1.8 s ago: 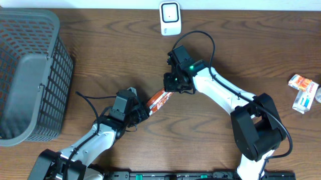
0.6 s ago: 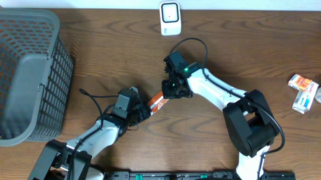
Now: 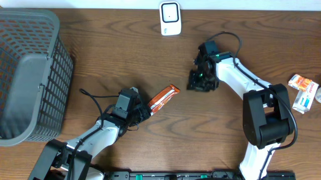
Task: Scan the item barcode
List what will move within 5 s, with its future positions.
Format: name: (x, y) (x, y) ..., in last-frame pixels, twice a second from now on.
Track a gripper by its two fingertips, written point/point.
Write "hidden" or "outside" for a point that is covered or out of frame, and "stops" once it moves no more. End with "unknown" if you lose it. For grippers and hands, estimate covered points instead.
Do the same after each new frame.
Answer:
red-orange wrapped snack bar: (162, 100) (162, 100) (165, 98) (164, 100) (158, 99) (154, 98) (154, 98) (153, 97) (158, 92) (161, 93) (171, 64)
robot's left gripper: (150, 110)/(150, 110) (150, 110)/(150, 110) (166, 109)/(166, 109) (145, 103)/(146, 103) (134, 105)/(135, 105) (125, 106)/(139, 103) (102, 102)/(118, 95) (96, 108)/(111, 101) (93, 109)/(111, 100) stops
robot's right gripper: (188, 88)/(194, 89) (165, 97)/(177, 101) (176, 92)/(187, 97) (181, 93)/(183, 94) (159, 82)/(162, 82) (167, 91)/(178, 91) (141, 108)/(162, 103) (156, 110)/(157, 110) (170, 107)/(170, 107) (174, 107)/(174, 107) (177, 94)/(177, 94)

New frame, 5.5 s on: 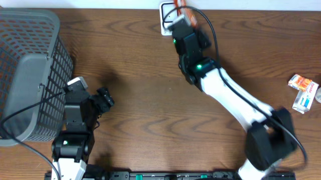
red-orange wrapped snack bar: (186, 10) (187, 10) (189, 10) (186, 15) (180, 23) (184, 19) (185, 20) (176, 21) (212, 31) (260, 45) (295, 59)
robot's left gripper: (87, 96)/(105, 87) (85, 96)/(103, 86) (85, 97)/(104, 87) (85, 97)/(104, 88) (85, 97)/(104, 88) (85, 97)/(104, 88) (85, 96)/(103, 87) (85, 97)/(103, 87) (86, 102)/(104, 92) (97, 105)/(115, 97) (100, 96)/(117, 89)
robot's right gripper: (197, 25)/(197, 25) (211, 22)/(211, 22) (202, 9)/(202, 9) (197, 14)/(197, 14) (190, 28)/(190, 28) (195, 19)/(195, 19) (197, 22)/(197, 22) (188, 21)/(188, 21) (204, 15)/(204, 15) (282, 57)/(282, 57) (309, 76)/(312, 76)

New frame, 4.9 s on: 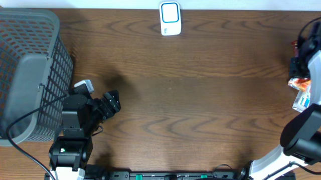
red-orange wrapped snack bar: (298, 56) (285, 73) (275, 87) stops
robot's left gripper: (99, 98)/(116, 91) (105, 73)/(121, 71) (46, 34)/(84, 41) outside/(35, 52) outside/(2, 132) outside/(47, 168) (11, 176)/(62, 170) (9, 175)/(60, 169) (9, 172)/(60, 166) (49, 129)/(87, 132) (70, 102)/(97, 101)
robot's right gripper: (306, 73)/(307, 73) (305, 80)/outside outside outside (301, 113)/outside (309, 176)/outside (293, 143)/outside (261, 95)/(292, 98) (247, 98)/(270, 106) stops

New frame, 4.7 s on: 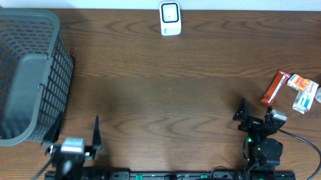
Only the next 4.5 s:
robot's left gripper: (63, 112)/(96, 116) (73, 101)/(98, 99) (77, 104)/(99, 100) stops
robot's right gripper: (244, 99)/(268, 106) (244, 99)/(268, 106) (244, 99)/(268, 106) (244, 99)/(268, 106) (244, 99)/(268, 106) (228, 101)/(252, 103) (235, 100)/(259, 103) (247, 98)/(271, 106) (261, 99)/(284, 111) (261, 99)/(284, 111)

